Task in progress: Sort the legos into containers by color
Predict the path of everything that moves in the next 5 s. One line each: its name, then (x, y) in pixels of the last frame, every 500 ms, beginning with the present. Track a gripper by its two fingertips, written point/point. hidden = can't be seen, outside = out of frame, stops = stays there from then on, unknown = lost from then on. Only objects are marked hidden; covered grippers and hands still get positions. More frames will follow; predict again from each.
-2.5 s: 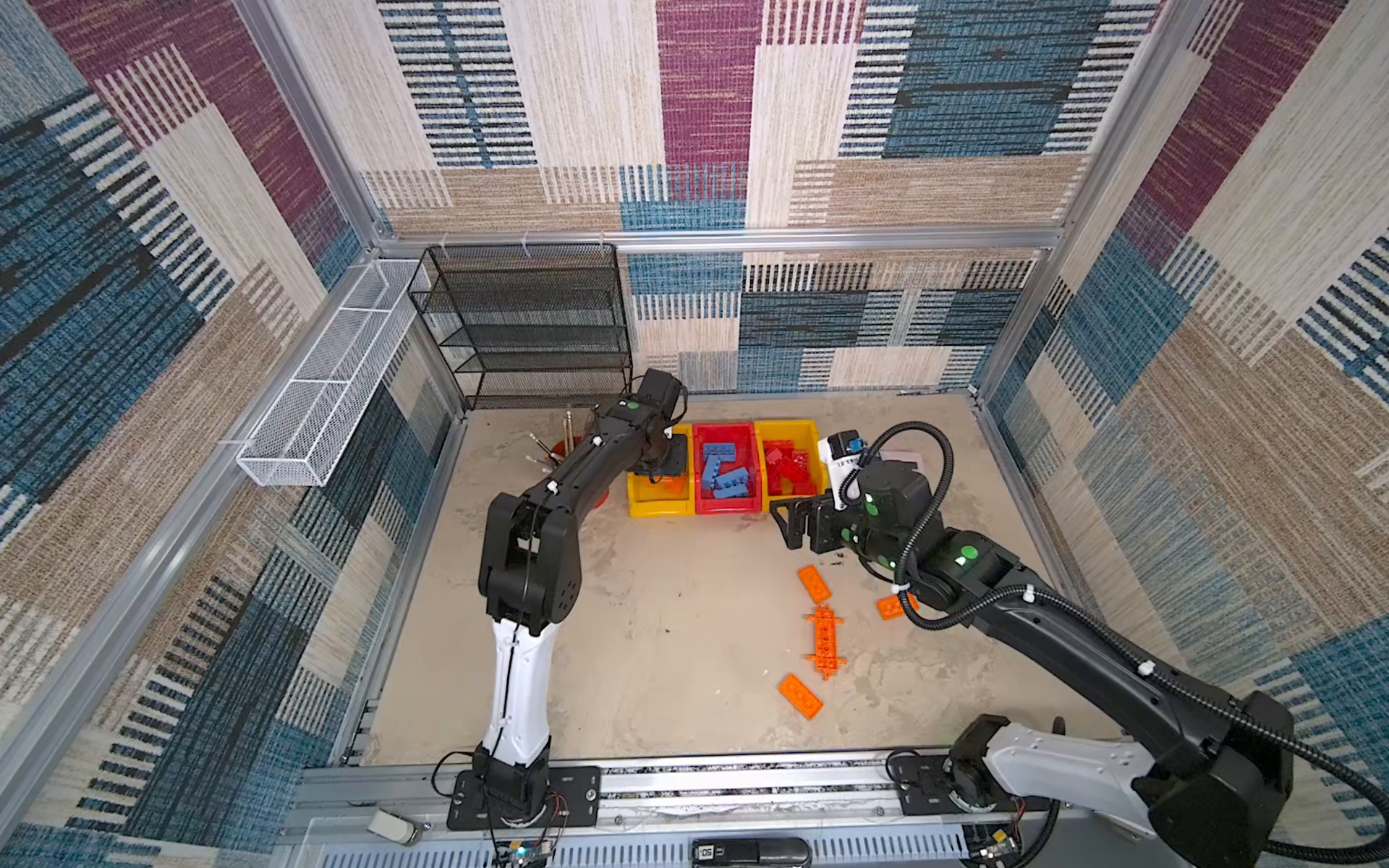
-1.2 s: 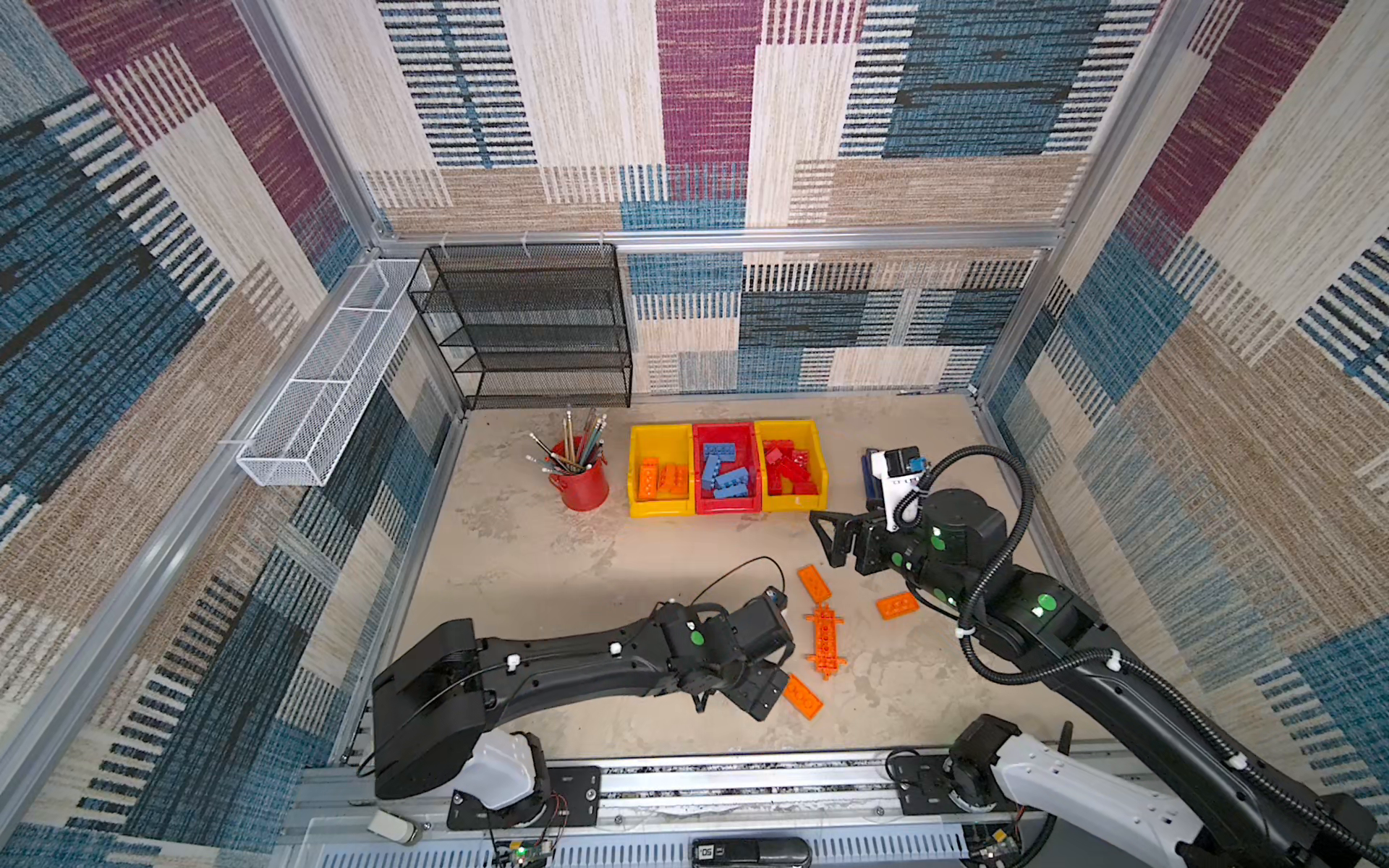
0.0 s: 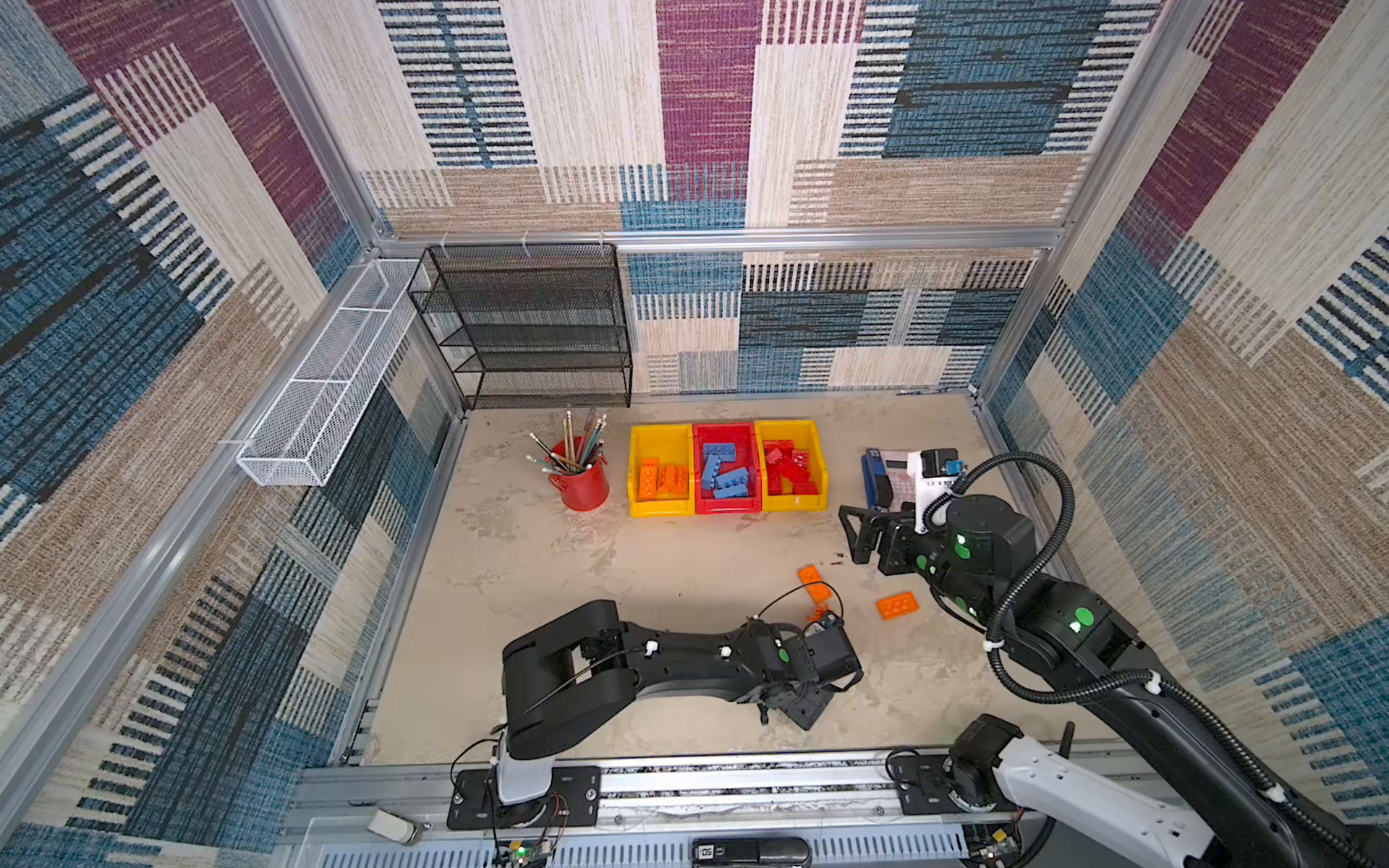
orange lego brick: (814, 582) (814, 582) (814, 582) (814, 582) (814, 582) (814, 582) (814, 582) (814, 582) hidden (729, 497) (713, 491)
left gripper: (805, 725)/(827, 699) (770, 684)/(784, 662) (694, 527)/(708, 527) (660, 471)/(681, 469) (688, 531)/(703, 511) (717, 591)/(725, 554) (684, 628)/(688, 583) (653, 648)/(655, 599) stops
right gripper: (855, 560)/(840, 508) (851, 560)/(836, 508) (825, 551)/(810, 506) (807, 536)/(790, 493) (812, 552)/(797, 510) (817, 568)/(804, 528) (815, 591)/(806, 551) (809, 604)/(804, 566) (802, 600)/(796, 565) (764, 553)/(752, 525) (736, 525)/(721, 498)

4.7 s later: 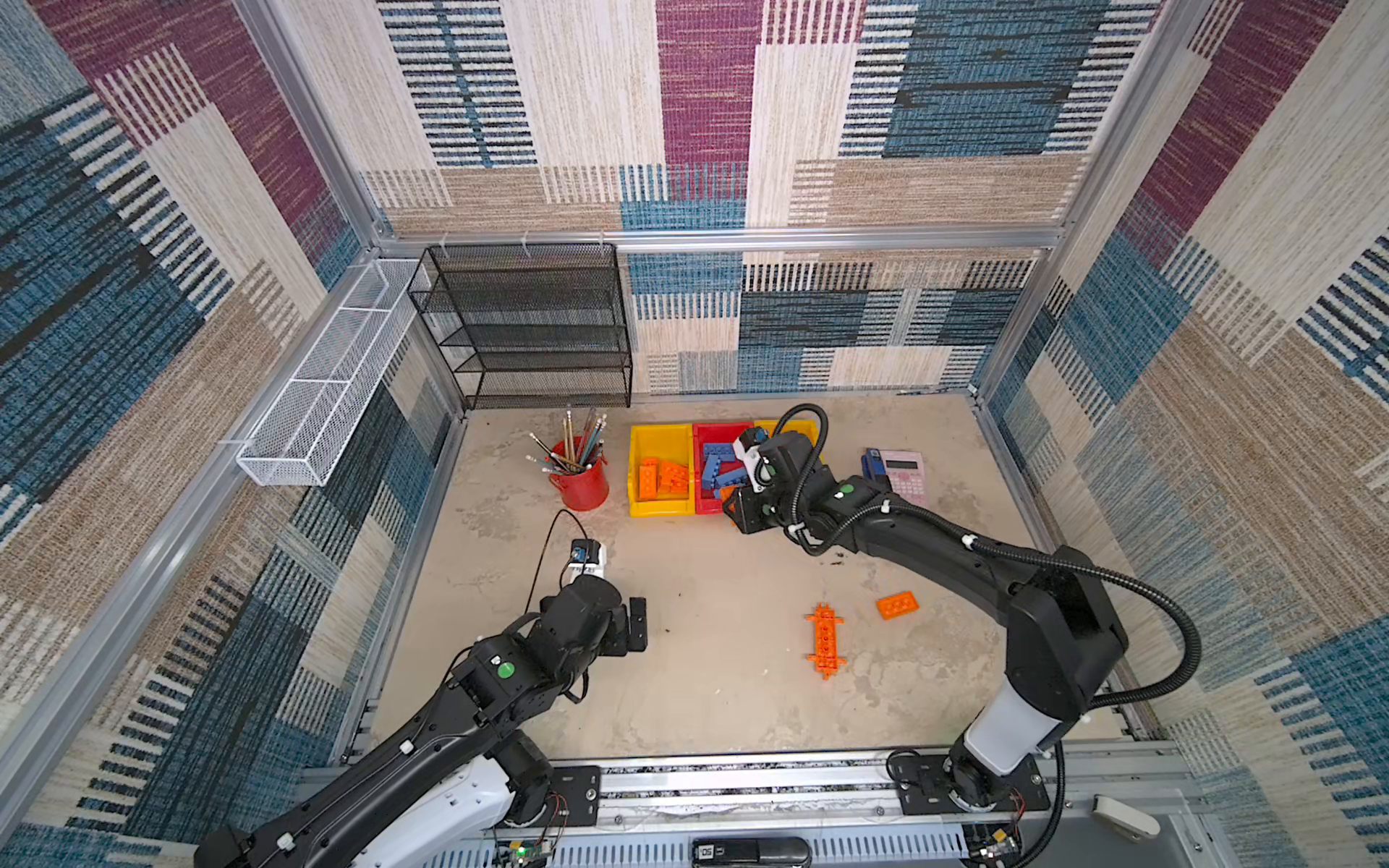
orange lego brick: (729, 497) (702, 487) (676, 477) (649, 467) stops
long orange lego chassis: (825, 640) (825, 640) (825, 640) (825, 640) (825, 640) (825, 640) (811, 622) (751, 537) (678, 439) (669, 455) (674, 473)
left gripper: (640, 649)/(640, 601) (648, 645)/(652, 599) (656, 642)/(663, 597) (664, 638)/(675, 595) (678, 650)/(691, 606) (691, 661)/(708, 618) (689, 668)/(706, 624) (671, 669)/(683, 622) (647, 663)/(650, 614) (637, 656)/(635, 606) (661, 649)/(665, 601)
right gripper: (740, 523)/(725, 499) (733, 526)/(718, 498) (726, 529)/(712, 496) (718, 532)/(705, 495) (756, 580)/(760, 558) (794, 629)/(814, 621) (796, 631)/(823, 628) (743, 550)/(756, 538) (677, 459)/(672, 433) (658, 455)/(648, 428) (731, 512)/(724, 477)

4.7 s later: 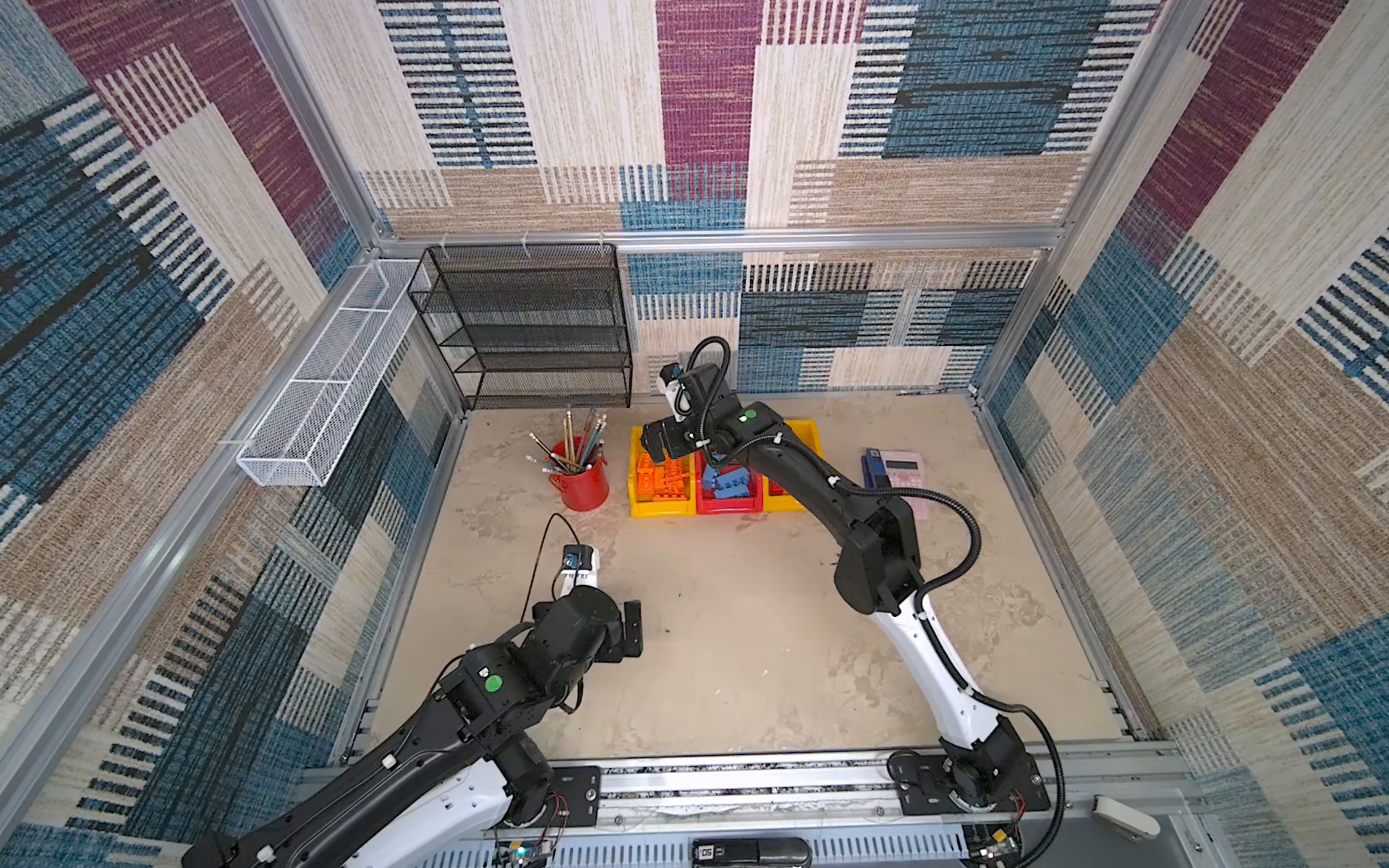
flat orange lego brick: hidden (896, 603) hidden hidden hidden (890, 599) (866, 577) (791, 530) (716, 484) (671, 457) (671, 459)
left gripper: (636, 653)/(634, 603) (677, 647)/(686, 599) (691, 645)/(704, 599) (699, 644)/(714, 598) (697, 642)/(711, 596) (695, 640)/(706, 594) (686, 638)/(694, 590) (668, 627)/(670, 580) (649, 616)/(646, 570) (630, 602)/(625, 556) (611, 581)/(608, 534)
right gripper: (653, 460)/(642, 432) (784, 547)/(779, 508) (836, 586)/(850, 557) (869, 609)/(892, 586) (871, 604)/(892, 587) (870, 595)/(889, 582) (852, 576)/(867, 560) (784, 535)/(787, 518) (716, 495)/(706, 476) (714, 495)/(700, 469) (812, 555)/(804, 512)

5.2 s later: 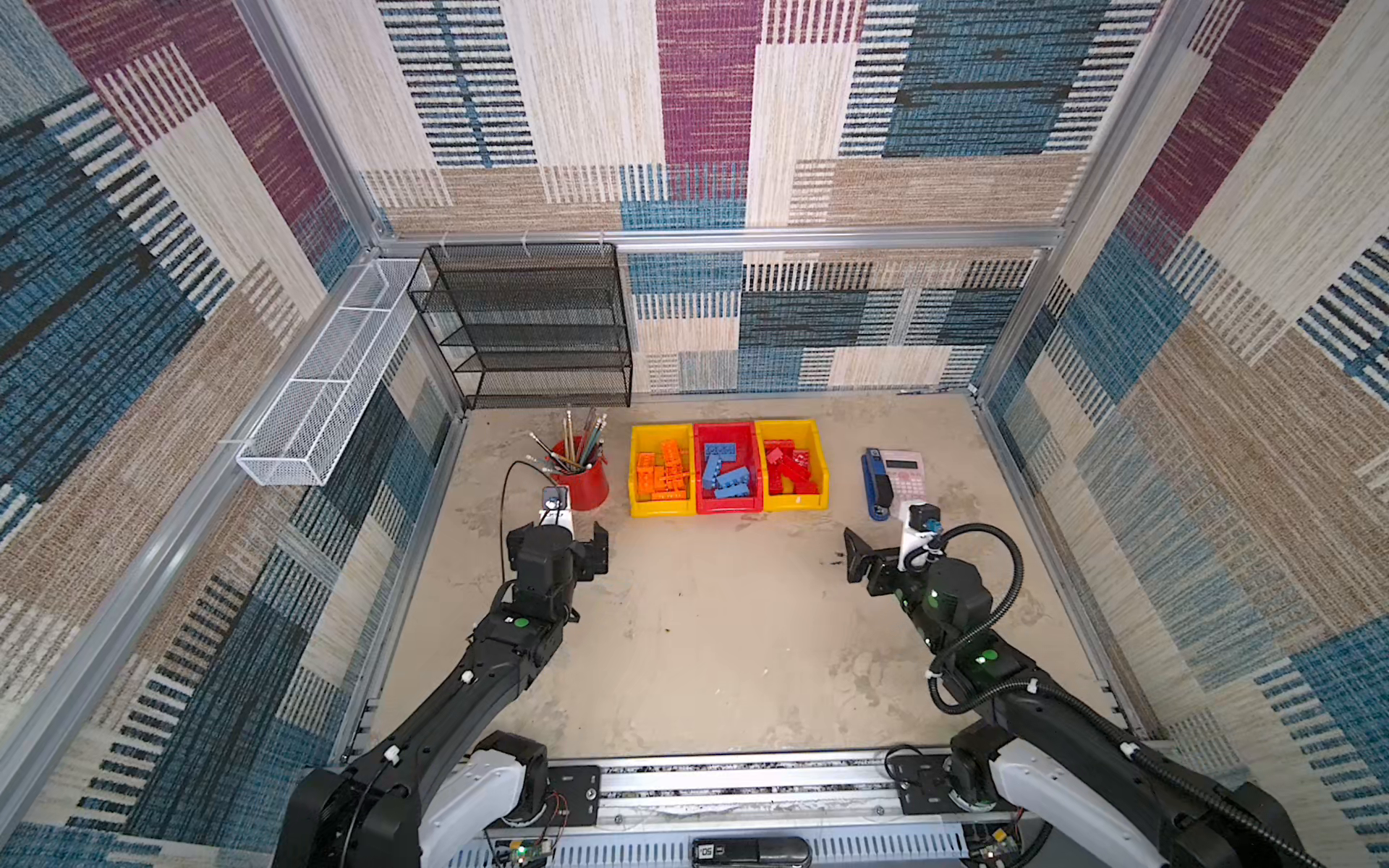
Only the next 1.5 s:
left gripper: (603, 573)/(601, 525) (579, 575)/(574, 531) (576, 563)/(572, 519) (582, 558)/(577, 514)
right gripper: (851, 579)/(846, 529) (870, 562)/(872, 514) (886, 551)/(889, 505) (888, 549)/(888, 503)

